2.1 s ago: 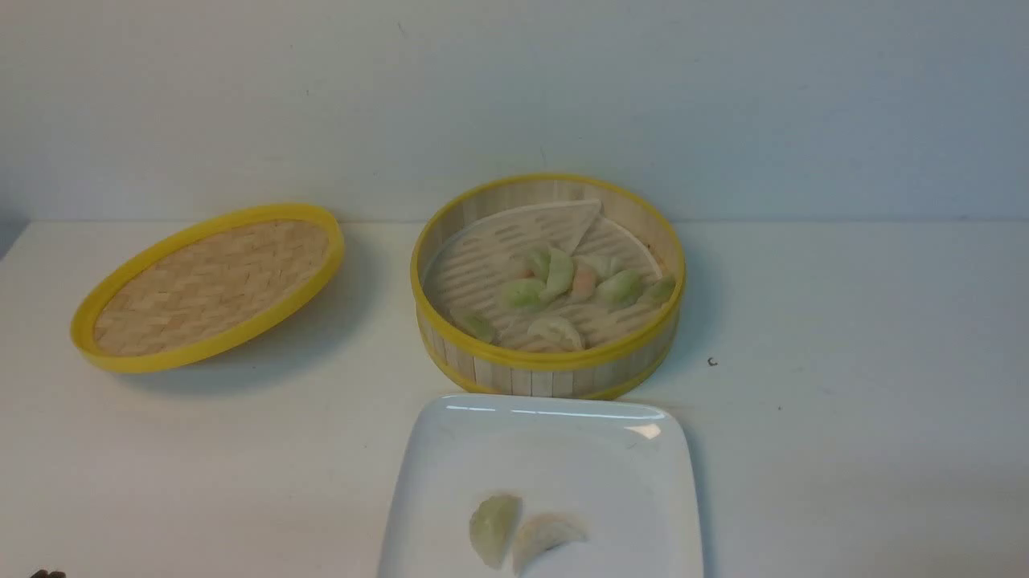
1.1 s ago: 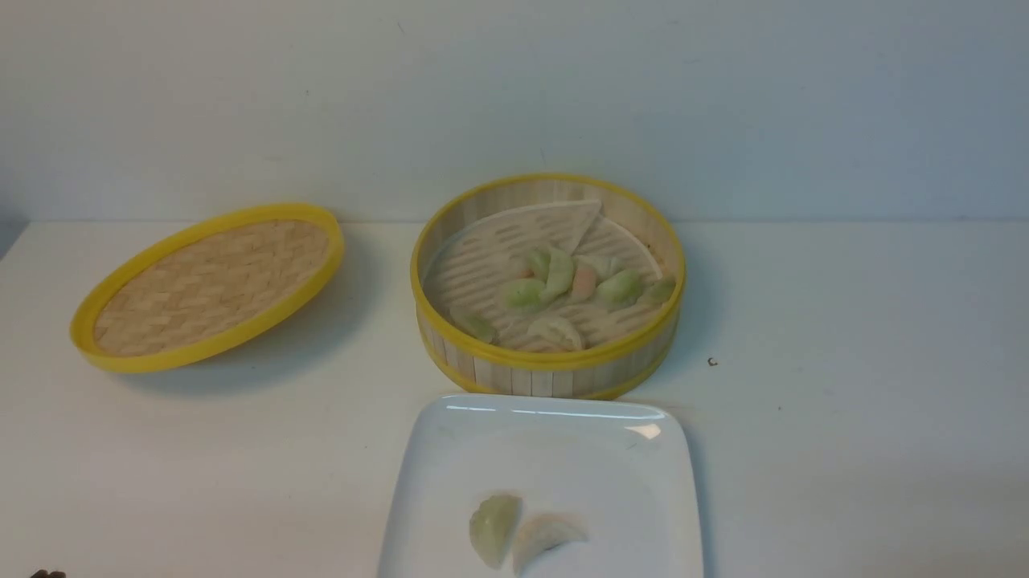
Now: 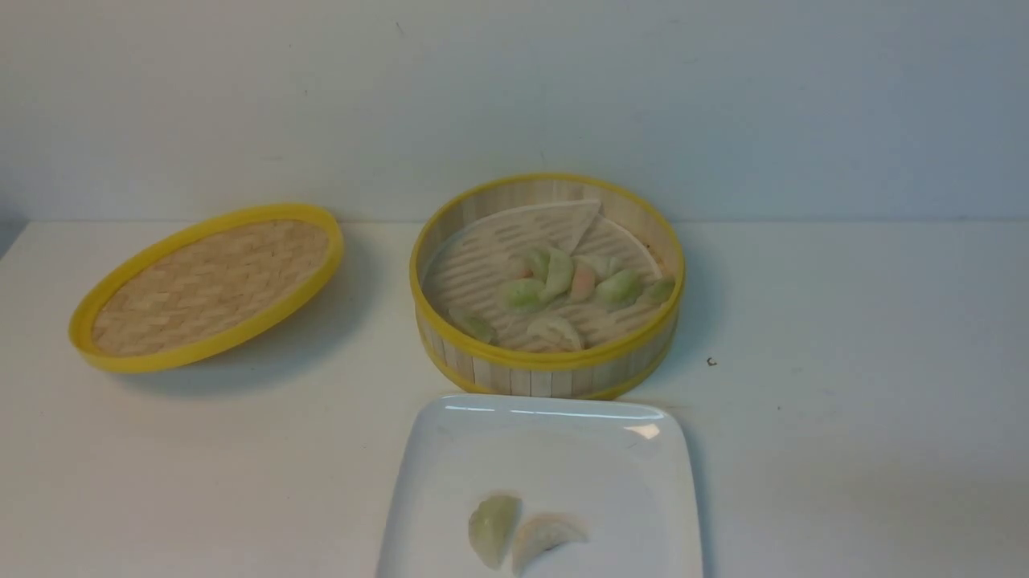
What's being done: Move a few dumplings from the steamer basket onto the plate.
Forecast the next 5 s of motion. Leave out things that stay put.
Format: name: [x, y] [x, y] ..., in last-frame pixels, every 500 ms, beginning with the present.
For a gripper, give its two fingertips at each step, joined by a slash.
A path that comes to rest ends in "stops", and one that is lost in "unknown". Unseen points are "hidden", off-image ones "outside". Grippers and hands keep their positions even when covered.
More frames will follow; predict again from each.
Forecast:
green dumpling: [521, 294] [521, 294] [521, 294] [521, 294] [521, 294] [512, 264] [504, 234] [493, 237] [476, 371] [466, 451] [466, 451]
robot's left gripper: outside outside [340, 306]/[340, 306] [483, 227]/[484, 228] [493, 261]/[529, 285] [521, 284]/[546, 305] [504, 213]/[534, 232] [458, 271]/[496, 289] [435, 434]/[470, 453] [429, 360]/[461, 376] [299, 275]/[299, 275]
robot's right gripper: outside outside outside outside outside outside outside outside outside [898, 220]/[899, 220] [640, 244]/[659, 233]

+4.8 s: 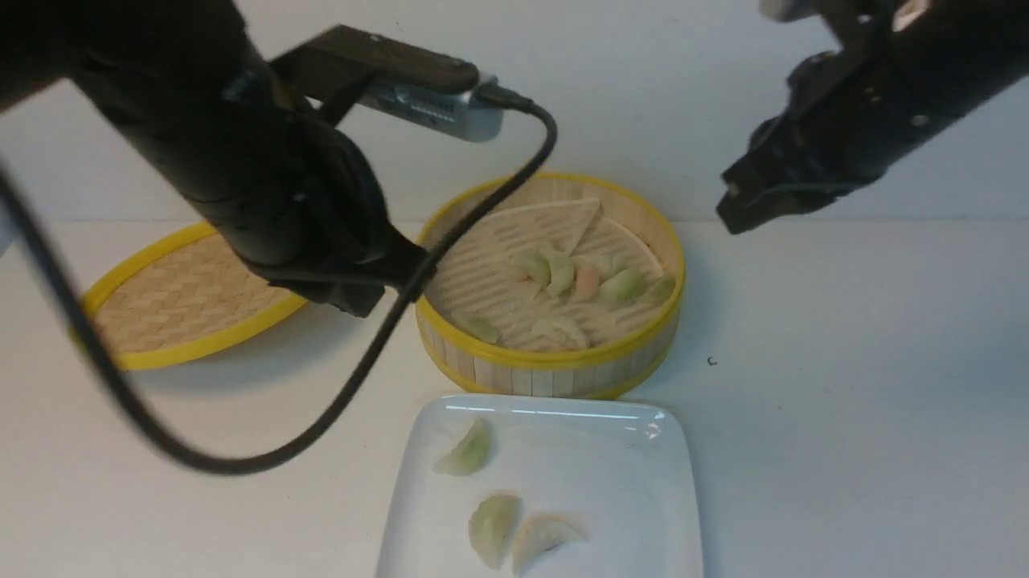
white dumpling: [556, 332] [563, 332] [575, 378] [588, 423] [597, 461] [590, 470] stops
green dumpling: [621, 287] [621, 287] hidden hidden hidden hidden [625, 289] [630, 291] [638, 294] [605, 181] [637, 509]
robot's left gripper: [372, 301]/[373, 302] [177, 224]/[177, 224] [51, 211]/[51, 211] [76, 306]/[76, 306] stops
robot's right gripper: [737, 217]/[742, 214] [540, 301]/[572, 279] [555, 326]/[571, 316] [565, 162]/[584, 154] [571, 451]/[589, 441] [569, 357]/[618, 322] [584, 281]/[627, 251] [595, 288]/[635, 258] [613, 299]/[642, 277] [586, 176]/[625, 161] [619, 492]/[657, 462]

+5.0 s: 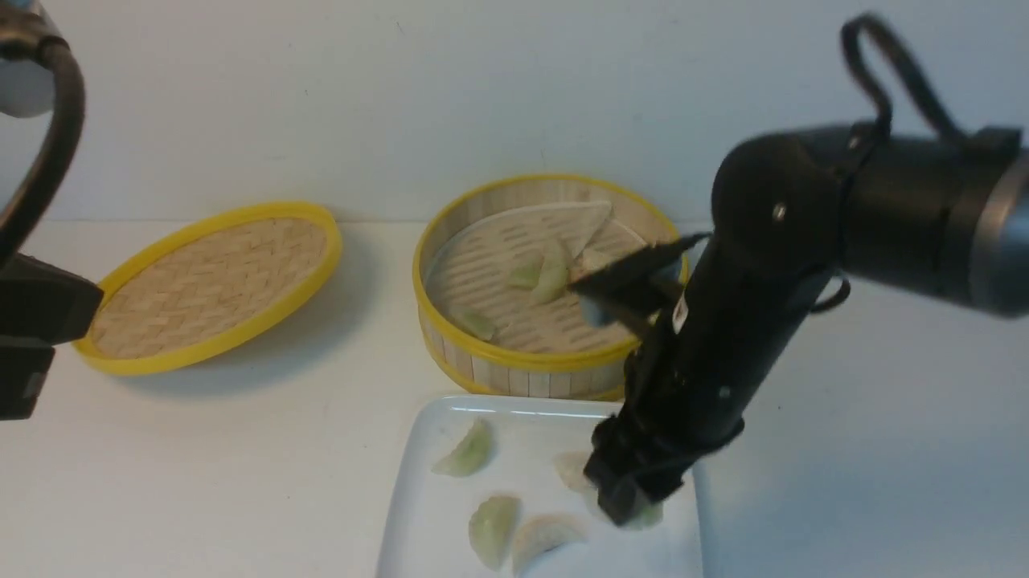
green dumpling: [637, 509] [623, 533] [613, 552] stops
robot's left gripper: [76, 307]/[76, 307] [77, 308]/[77, 308] [77, 308]/[77, 308] [80, 309]/[80, 309] [134, 231]/[134, 231] outside outside outside [47, 548]/[47, 548] outside outside
robot's right gripper: [619, 492]/[657, 462] [594, 522]/[635, 495] [634, 401]/[683, 371] outside outside outside stops

